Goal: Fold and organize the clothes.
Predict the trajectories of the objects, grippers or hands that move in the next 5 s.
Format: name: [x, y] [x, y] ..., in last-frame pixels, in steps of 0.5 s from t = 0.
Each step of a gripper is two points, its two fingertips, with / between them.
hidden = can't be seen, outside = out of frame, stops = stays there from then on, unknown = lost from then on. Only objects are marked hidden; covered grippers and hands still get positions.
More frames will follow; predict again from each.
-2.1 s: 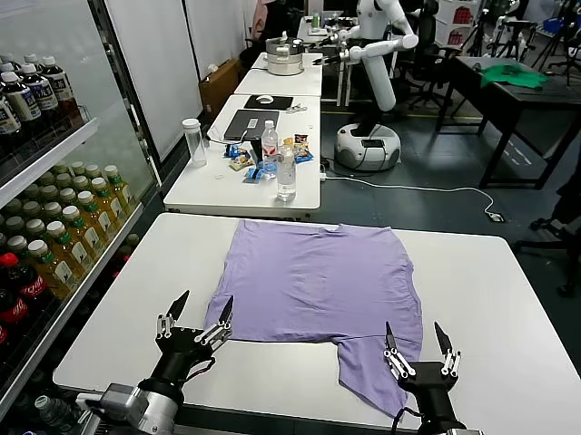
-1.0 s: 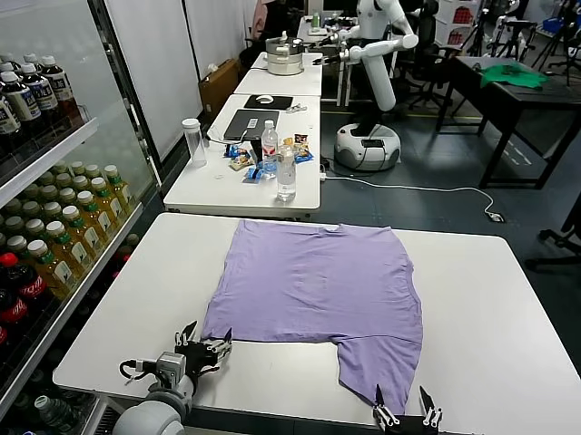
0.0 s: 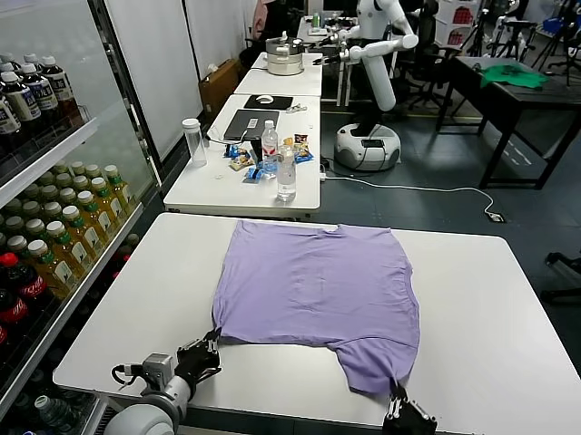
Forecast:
purple T-shirt: [323, 295] [321, 285] [321, 280] [320, 276] [320, 275] [321, 275] [321, 275] [328, 278] [331, 290] [333, 314] [332, 328]
robot's left gripper: [220, 329]/[222, 329] [225, 312]/[227, 312] [231, 295]/[233, 295] [238, 290]/[240, 290] [233, 289]/[247, 290] [223, 296]/[254, 298] [222, 294]/[243, 294] [230, 295]/[233, 296] [231, 311]/[233, 311] [223, 339]/[225, 339] [219, 353]/[225, 354]
robot's right gripper: [399, 358]/[396, 357] [418, 323]/[415, 322] [415, 296]/[412, 296] [407, 282]/[404, 282] [420, 288]/[399, 289] [433, 317]/[397, 317] [418, 325]/[399, 324] [416, 330]/[413, 330] [427, 346]/[424, 346] [439, 379]/[436, 379] [440, 379]/[425, 381]

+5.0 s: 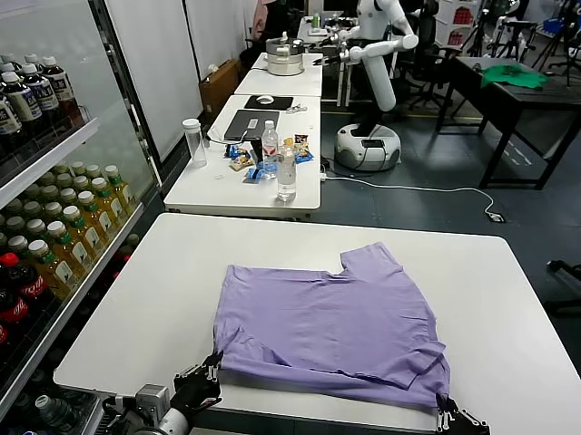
purple T-shirt: [332, 328] [333, 331] [333, 331] [333, 331] [333, 331] [334, 331] [335, 331] [336, 333] [337, 338] [337, 350] [336, 351]
robot's left gripper: [220, 354]/[225, 354] [201, 324]/[228, 327] [207, 284]/[241, 286] [218, 263]/[249, 265] [218, 268]/[248, 271] [229, 274]/[244, 275] [237, 274]/[239, 274] [235, 272]/[236, 272] [239, 289]/[241, 289] [237, 306]/[239, 306] [223, 297]/[243, 300]
robot's right gripper: [440, 382]/[426, 384] [449, 324]/[412, 328] [418, 268]/[385, 270] [401, 248]/[372, 249] [391, 247]/[366, 247] [380, 252]/[372, 252] [382, 247]/[380, 247] [403, 251]/[401, 251] [420, 281]/[418, 281] [424, 304]/[421, 304] [439, 308]/[415, 309]

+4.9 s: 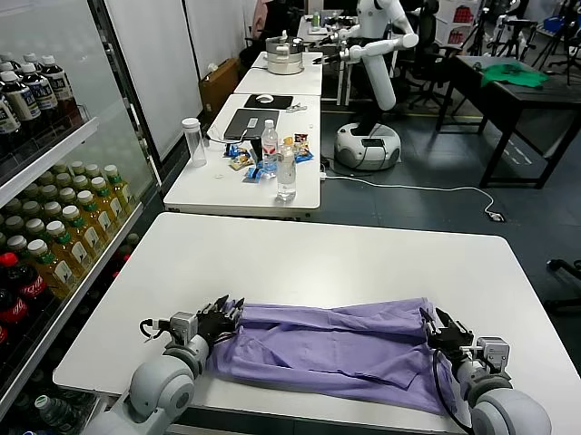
purple T-shirt: [336, 351] [334, 351] [330, 348] [326, 346] [294, 338] [240, 324] [233, 320] [250, 323] [254, 325] stops
robot's left gripper: [226, 298]/[243, 301] [216, 312]/[251, 317] [220, 323]/[246, 325] [227, 319]/[232, 319] [202, 308]/[205, 307] [130, 272]/[134, 272] [165, 256]/[168, 256] [250, 273]/[253, 272] [292, 303]/[302, 303] [279, 302]/[311, 304] [207, 295]/[243, 293]
robot's right gripper: [436, 308]/[415, 308] [453, 317]/[414, 317] [454, 321]/[415, 321] [455, 323]/[416, 323] [456, 323]/[417, 322] [452, 324]/[414, 323] [451, 328]/[412, 328] [448, 330]/[411, 330] [448, 331]/[411, 330] [446, 329]/[409, 328] [443, 330]/[406, 329]

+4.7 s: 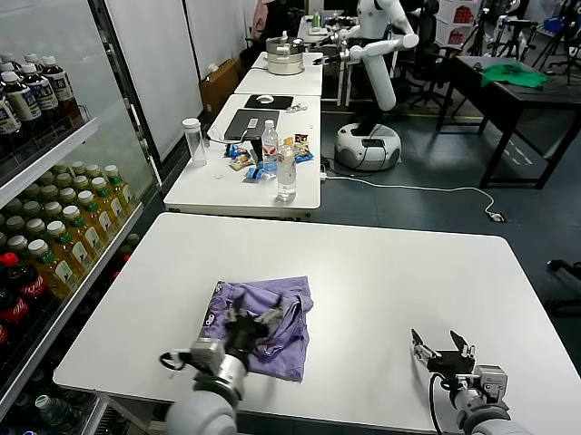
purple T-shirt: [256, 326] [256, 326] [251, 324] [244, 321] [222, 314] [152, 290] [192, 295] [218, 305] [244, 314] [270, 324] [272, 322]
robot's left gripper: [246, 296]/[283, 296] [200, 304]/[234, 301] [207, 312]/[232, 308] [216, 309]/[222, 307] [189, 287]/[190, 286] [133, 246]/[134, 244] [215, 276]/[217, 276] [295, 311]/[302, 311] [306, 310]/[336, 313] [224, 305]/[262, 303] [198, 310]/[236, 306]
robot's right gripper: [444, 329]/[407, 328] [444, 331]/[407, 330] [445, 331]/[407, 330] [446, 333]/[408, 331] [448, 332]/[410, 330] [441, 329]/[403, 327] [440, 329]/[402, 327] [440, 321]/[402, 320] [414, 312]/[377, 312] [346, 313]/[313, 313] [317, 312]/[301, 310]

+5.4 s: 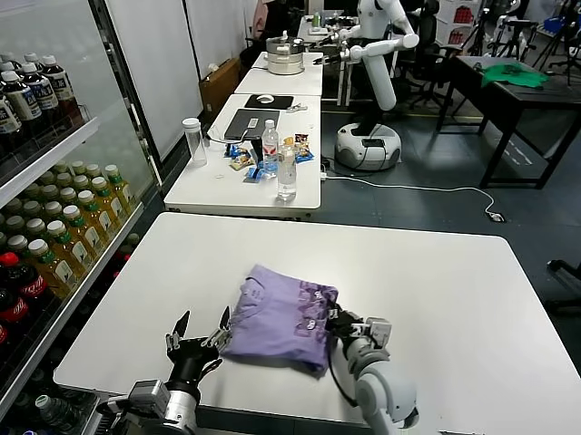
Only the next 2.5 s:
purple T-shirt: [281, 318] [350, 293] [370, 286] stops
robot's left gripper: [191, 314]/[231, 309] [194, 319]/[233, 315] [198, 319]/[237, 315] [204, 311]/[244, 308] [220, 304]/[260, 307] [228, 303]/[268, 308]
robot's right gripper: [325, 300]/[323, 299] [386, 271]/[383, 272] [419, 254]/[406, 257] [456, 271]/[419, 274] [454, 303]/[414, 307] [455, 303]/[412, 306]

